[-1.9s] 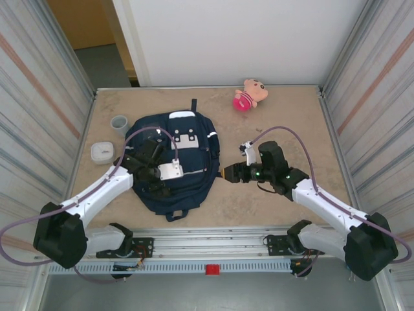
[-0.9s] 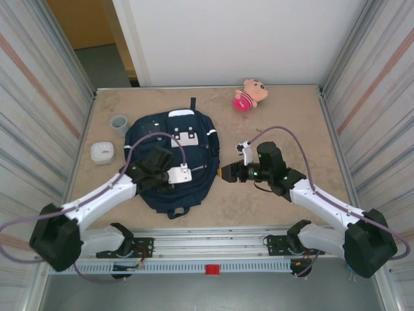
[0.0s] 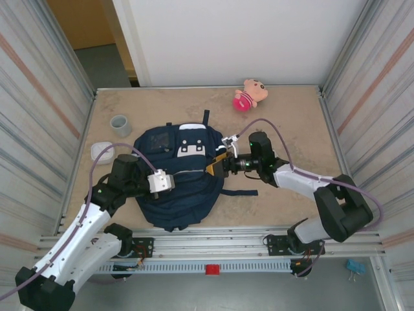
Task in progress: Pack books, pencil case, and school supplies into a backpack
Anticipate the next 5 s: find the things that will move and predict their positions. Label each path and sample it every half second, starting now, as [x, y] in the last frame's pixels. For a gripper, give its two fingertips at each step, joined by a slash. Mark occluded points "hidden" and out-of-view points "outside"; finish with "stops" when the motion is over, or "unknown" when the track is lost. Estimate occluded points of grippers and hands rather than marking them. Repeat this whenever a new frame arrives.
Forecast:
navy blue backpack: [179, 174] [179, 174] [179, 174] [179, 173] [185, 170] [192, 166] [198, 166] [200, 166] stops
robot's left gripper: [172, 183]/[172, 183] [172, 182]/[172, 182] [172, 181]/[172, 181] [172, 180]/[172, 180] [171, 175]/[171, 176] [177, 173]/[177, 173] [188, 175]/[188, 176] [187, 176]/[187, 176] [187, 176]/[187, 177] [187, 174]/[187, 175] [189, 171]/[189, 172]
robot's right gripper: [207, 168]/[212, 162] [208, 180]/[209, 174] [208, 176]/[212, 168] [206, 174]/[206, 172] [209, 173]/[209, 173] [208, 180]/[208, 180] [219, 170]/[225, 172] [223, 165]/[229, 172] [217, 179]/[224, 180] [224, 177]/[225, 177] [209, 185]/[209, 185]

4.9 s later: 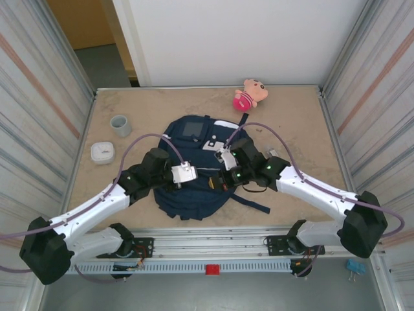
navy blue backpack: [201, 165] [203, 165] [204, 165] [204, 165] [204, 165] [203, 165] [203, 165] [203, 165] [205, 165] [206, 167] [208, 170]
robot's left gripper: [189, 171]/[189, 172] [189, 170]/[189, 170] [188, 170]/[188, 170] [188, 170]/[188, 170] [187, 170]/[187, 170] [181, 168]/[190, 182] [182, 180]/[196, 186] [198, 179]/[209, 184] [209, 180]/[209, 180] [177, 178]/[177, 178] [187, 178]/[187, 179]
robot's right gripper: [210, 184]/[211, 184] [213, 172]/[221, 174] [217, 166]/[223, 173] [220, 163]/[225, 172] [218, 165]/[219, 169] [217, 167]/[217, 168] [216, 167]/[217, 168] [217, 167]/[218, 167] [220, 166]/[220, 166] [238, 155]/[243, 161] [210, 182]/[216, 168]

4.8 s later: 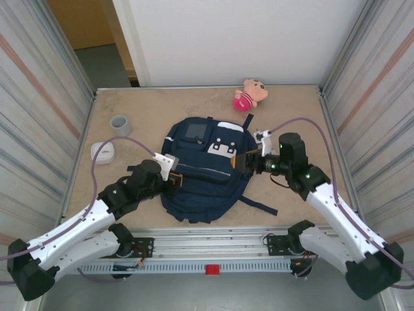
navy blue backpack: [207, 168] [209, 171] [211, 174] [213, 175] stops
robot's left gripper: [180, 177]/[181, 177] [188, 179]/[189, 179] [173, 167]/[173, 168] [157, 159]/[171, 162] [162, 157]/[180, 162] [166, 156]/[184, 162] [168, 155]/[187, 161] [168, 155]/[187, 161] [168, 154]/[186, 160] [168, 154]/[186, 160] [189, 164]/[201, 181]
robot's right gripper: [232, 159]/[242, 156] [205, 181]/[208, 171] [216, 169]/[216, 167] [214, 172]/[214, 163] [244, 139]/[255, 132] [266, 149]/[281, 149] [266, 148]/[281, 148] [270, 153]/[284, 152] [274, 150]/[291, 152] [272, 162]/[286, 165] [276, 156]/[286, 158]

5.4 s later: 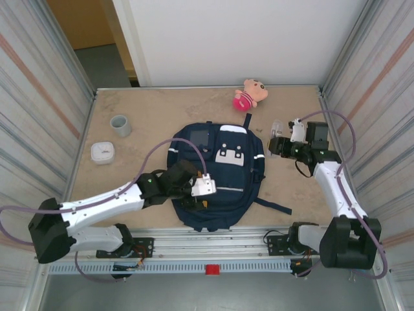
navy blue backpack: [215, 175] [215, 175] [215, 175] [213, 178] [207, 182] [207, 180] stops
clear plastic pencil case: [275, 138] [267, 134] [265, 135] [249, 149] [230, 181] [215, 180] [207, 178] stops
robot's left gripper: [202, 178]/[205, 200] [200, 178]/[203, 195] [200, 178]/[200, 180] [201, 173]/[202, 174] [196, 171]/[197, 171] [199, 170]/[199, 171] [199, 169]/[200, 170] [201, 170]/[201, 170] [204, 172]/[205, 173] [198, 164]/[206, 174] [176, 174]/[189, 183]
robot's right gripper: [270, 144]/[278, 145] [262, 141]/[270, 140] [261, 141]/[268, 140] [245, 153]/[251, 146] [229, 193]/[230, 181] [219, 190]/[220, 178] [223, 185]/[223, 170] [229, 186]/[235, 171] [220, 176]/[226, 160] [222, 164]/[222, 163] [220, 158]/[220, 157]

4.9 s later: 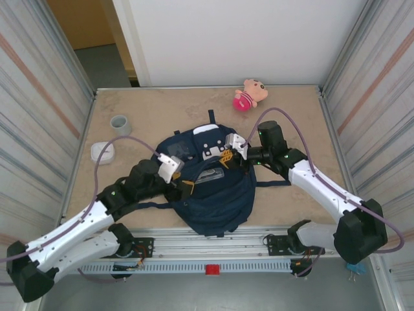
navy blue backpack: [206, 178] [207, 176] [207, 175] [206, 174] [206, 174] [206, 174] [206, 174] [206, 174] [207, 170] [213, 166] [213, 166]
robot's left gripper: [180, 173]/[192, 183] [179, 182]/[190, 191] [188, 188]/[189, 189] [188, 189]/[188, 190] [187, 192]/[187, 192] [189, 193]/[189, 193] [190, 193]/[190, 193] [197, 197]/[197, 197] [206, 196]/[210, 200] [198, 175]/[205, 194] [207, 177]/[208, 181]
robot's right gripper: [220, 159]/[220, 158] [219, 155]/[220, 154] [220, 154]/[220, 153] [224, 154]/[230, 147] [222, 187]/[230, 194] [209, 178]/[215, 186] [204, 183]/[206, 185] [205, 178]/[206, 179] [209, 175]/[210, 176] [219, 171]/[219, 171] [219, 170]/[222, 171]

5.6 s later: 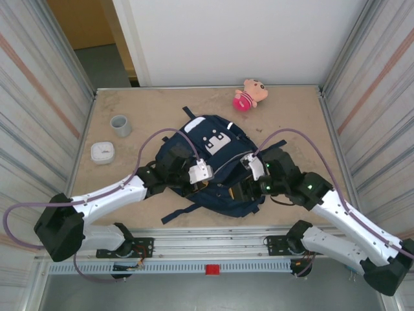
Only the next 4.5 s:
robot's left gripper: [207, 181]/[207, 181] [207, 181]/[207, 181] [207, 180]/[207, 180] [203, 176]/[203, 176] [184, 168]/[198, 175] [170, 193]/[183, 187] [178, 183]/[179, 182] [173, 163]/[178, 159] [178, 178]/[185, 170] [186, 184]/[192, 176]
robot's right gripper: [230, 191]/[239, 185] [223, 193]/[231, 187] [224, 188]/[226, 186] [235, 179]/[236, 179] [228, 187]/[229, 187] [224, 190]/[224, 190] [218, 193]/[219, 193] [207, 192]/[207, 191] [201, 191]/[201, 191] [200, 191]/[200, 191]

